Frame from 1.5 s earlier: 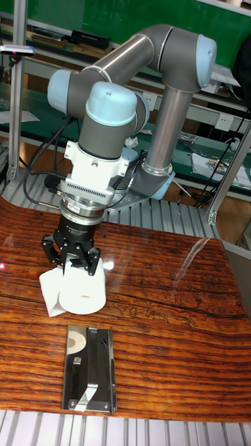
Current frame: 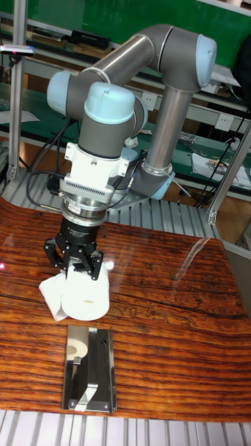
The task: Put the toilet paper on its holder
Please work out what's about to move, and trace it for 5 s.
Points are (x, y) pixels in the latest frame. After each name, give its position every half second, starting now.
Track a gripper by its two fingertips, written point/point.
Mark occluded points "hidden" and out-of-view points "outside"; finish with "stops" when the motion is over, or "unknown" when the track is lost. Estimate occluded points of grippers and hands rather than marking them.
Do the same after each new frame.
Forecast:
white toilet paper roll: (85, 291) (91, 297) (96, 303) (94, 304) (92, 305) (91, 308) (91, 314) (91, 320) (88, 329) (86, 337) (83, 339)
black two-finger gripper: (66, 280)/(75, 270) (71, 286)/(80, 276) (76, 292)/(84, 282) (74, 293)/(83, 284) (72, 294)/(81, 285) (71, 298)/(80, 288) (70, 304)/(79, 294) (69, 311)/(78, 301) (66, 320)/(75, 309) (63, 328)/(72, 318) (61, 329)/(70, 319)

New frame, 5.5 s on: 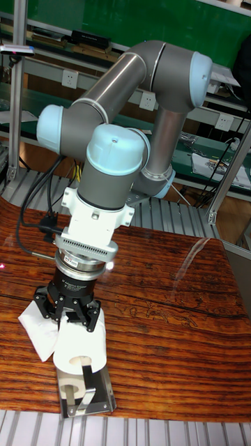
white toilet paper roll: (80, 341) (81, 342) (83, 344) (84, 348) (85, 356) (90, 365) (95, 373) (96, 366) (93, 363) (91, 360) (91, 360)
metal toilet paper holder: (84, 372) (84, 372) (84, 372) (85, 372) (86, 373) (88, 376) (91, 379) (92, 377) stops
black two-finger gripper: (58, 331)/(68, 321) (59, 333)/(68, 323) (60, 335)/(69, 326) (61, 340)/(69, 330) (62, 348)/(71, 339) (65, 359)/(74, 348) (68, 369)/(78, 358) (50, 365)/(71, 364) (46, 354)/(69, 355) (50, 343)/(71, 344) (67, 331)/(81, 332)

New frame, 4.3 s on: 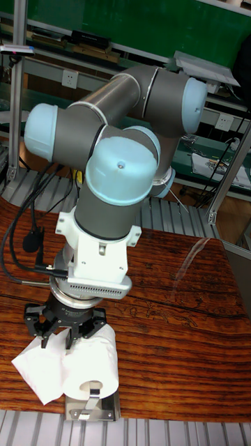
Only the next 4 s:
black two-finger gripper: (43, 348)/(67, 349) (60, 336)/(77, 337) (77, 324)/(87, 325) (93, 312)/(96, 312) (106, 315)/(109, 316) (106, 315)/(109, 315) (105, 314)/(109, 315) (98, 306)/(102, 307) (92, 298)/(95, 299)

